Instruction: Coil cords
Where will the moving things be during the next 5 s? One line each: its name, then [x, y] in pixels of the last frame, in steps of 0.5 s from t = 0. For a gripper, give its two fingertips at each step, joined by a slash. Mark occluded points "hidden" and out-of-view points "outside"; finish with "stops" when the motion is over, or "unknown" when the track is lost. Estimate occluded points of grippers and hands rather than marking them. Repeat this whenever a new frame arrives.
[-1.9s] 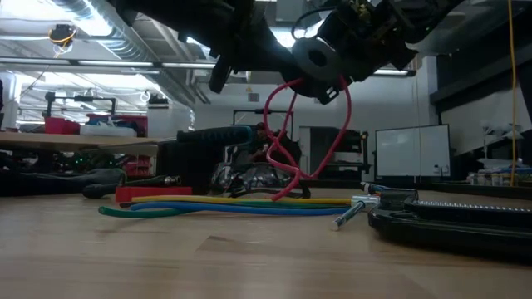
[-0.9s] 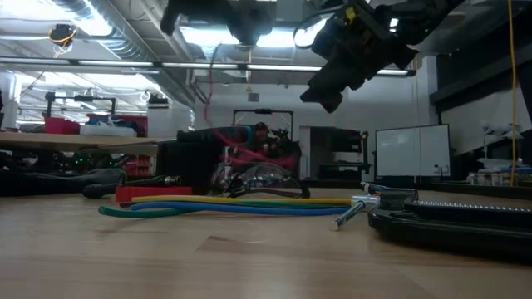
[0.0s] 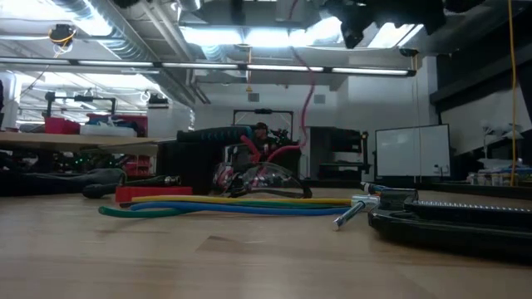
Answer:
red cord: [284, 125] [299, 129] [303, 136] [303, 134] [301, 131] [300, 126] [300, 122] [300, 118] stops
black spool: hidden [332, 1] [337, 12] [339, 7] [339, 2] hidden hidden hidden hidden hidden hidden
robot's left gripper: outside outside [325, 8]/[325, 8] [327, 4]/[327, 4] outside outside outside outside outside outside outside
robot's right gripper: outside/[329, 10] [364, 5]/[351, 21] [361, 14]/[350, 31] [356, 5]/[345, 23] outside/[342, 18] outside/[341, 12] outside outside outside outside outside

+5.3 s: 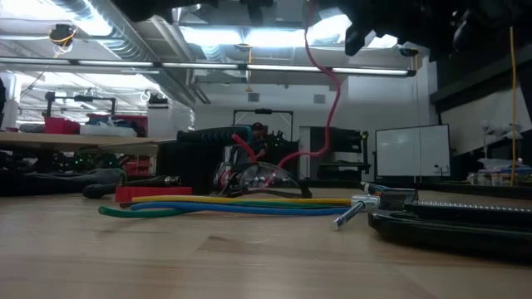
red cord: [298, 117] [293, 115] [289, 113] [289, 113] [289, 113] [288, 112] [287, 111] [284, 111] [279, 113] [274, 114] [271, 111]
robot's left gripper: outside [309, 67]/[314, 59] [315, 91]/[322, 86] [316, 79]/[322, 75] [323, 57]/[330, 52] [323, 62]/[329, 57] [322, 64]/[329, 59] [325, 65]/[328, 62] [319, 69]/[319, 69] [303, 50]/[303, 50] [297, 44]/[297, 44]
robot's right gripper: outside outside outside outside outside outside outside outside outside outside [331, 44]/[331, 44]

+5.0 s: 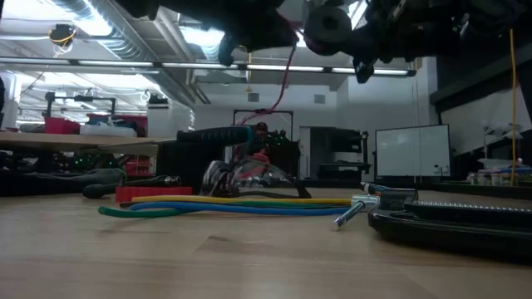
red cord: [271, 111] [271, 115] [270, 119] [272, 122] [274, 126] [278, 129] [282, 133] [279, 135] [278, 135] [275, 136] [273, 138]
black spool: [327, 30] [332, 53] [336, 76] [335, 90] [334, 104] [328, 110] [319, 110] [328, 118] [323, 108] [310, 107] [296, 110]
robot's left gripper: [297, 44]/[297, 44] [289, 67]/[289, 67] [280, 84]/[280, 84] [281, 91]/[281, 91] [275, 92]/[275, 92] [290, 68]/[290, 68] [311, 75]/[311, 75] [306, 79]/[306, 79] [313, 76]/[313, 76] [310, 77]/[310, 77] [316, 78]/[316, 78]
robot's right gripper: [331, 44]/[331, 44] [335, 78]/[335, 78] [341, 86]/[341, 86] [339, 103]/[339, 103] [342, 112]/[342, 112] [345, 110]/[345, 110] [329, 109]/[329, 109] [339, 122]/[339, 122] [335, 107]/[335, 107] [315, 122]/[315, 122] [308, 112]/[308, 113]

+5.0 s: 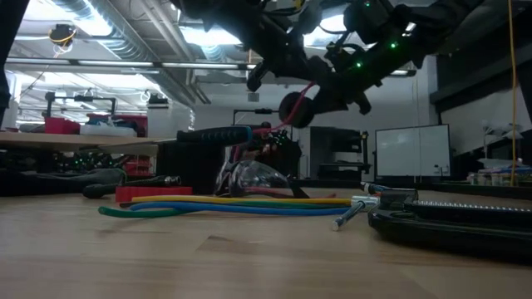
red cord: [273, 138] [272, 140] [270, 136] [267, 129] [267, 125] [268, 123] [270, 122] [296, 139] [306, 132] [311, 117] [316, 103]
black spool: [296, 110] [295, 105] [293, 91] [293, 70] [305, 57] [321, 61] [331, 70] [347, 71] [359, 57] [369, 39] [379, 22]
robot's left gripper: [316, 78]/[316, 78] [311, 86]/[311, 86] [308, 82]/[308, 82] [301, 76]/[301, 76] [297, 70]/[297, 70] [297, 71]/[297, 71] [303, 75]/[306, 75] [298, 87]/[307, 86] [298, 109]/[305, 107] [306, 124]/[314, 122] [316, 118]/[323, 117]
robot's right gripper: [308, 112]/[308, 113] [308, 111]/[308, 111] [302, 96]/[302, 96] [302, 74]/[302, 74] [313, 62]/[313, 63] [333, 71]/[333, 71] [339, 77]/[339, 77] [357, 84]/[357, 84] [368, 48]/[368, 48] [381, 30]/[381, 30] [383, 32]/[383, 32]

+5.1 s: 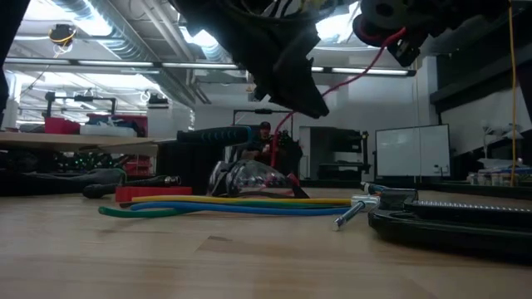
black spool: [381, 18] [383, 19] [384, 20] [384, 20] [385, 24] [388, 30] [391, 33] [391, 40] [394, 45] [391, 32] [389, 24]
robot's left gripper: [318, 117]/[324, 115] [318, 99]/[324, 100] [313, 103]/[319, 105] [319, 97]/[326, 99] [318, 98]/[324, 100] [321, 94]/[328, 95] [319, 97]/[326, 98] [320, 96]/[327, 97] [318, 98]/[325, 99] [315, 102]/[321, 103] [315, 102]/[321, 103]
robot's right gripper: [384, 32]/[384, 32] [386, 35]/[386, 35] [388, 32]/[388, 32] [388, 33]/[388, 33] [393, 35]/[393, 36] [394, 44]/[394, 44] [395, 42]/[395, 42] [396, 52]/[396, 53] [399, 55]/[399, 55] [399, 52]/[398, 52] [391, 36]/[391, 37]

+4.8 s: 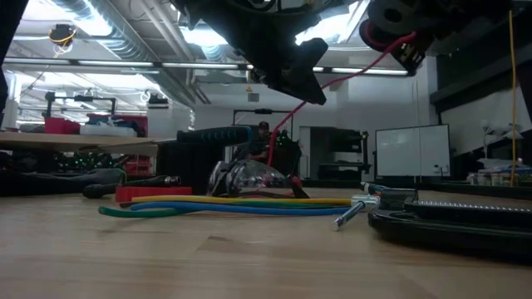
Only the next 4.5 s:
red cord: [318, 96] [316, 98] [313, 105] [308, 111] [314, 115] [309, 112] [291, 110] [285, 106] [272, 102] [276, 100]
black spool: [389, 24] [387, 31] [382, 55] [374, 87] [338, 100] [308, 76] [295, 44] [299, 24] [319, 12] [343, 22]
robot's left gripper: [315, 102]/[321, 103] [317, 102]/[318, 102] [313, 100]/[313, 100] [311, 84]/[311, 84] [323, 63]/[323, 63] [327, 60]/[327, 60] [308, 80]/[308, 80] [297, 90]/[300, 89] [298, 89]/[299, 89] [292, 94]/[292, 94]
robot's right gripper: [391, 38]/[391, 38] [389, 40]/[389, 41] [388, 63]/[388, 64] [385, 91]/[385, 91] [349, 106]/[349, 106] [317, 79]/[317, 79] [308, 48]/[308, 48] [315, 30]/[315, 30] [332, 10]/[332, 10] [355, 39]/[355, 39]

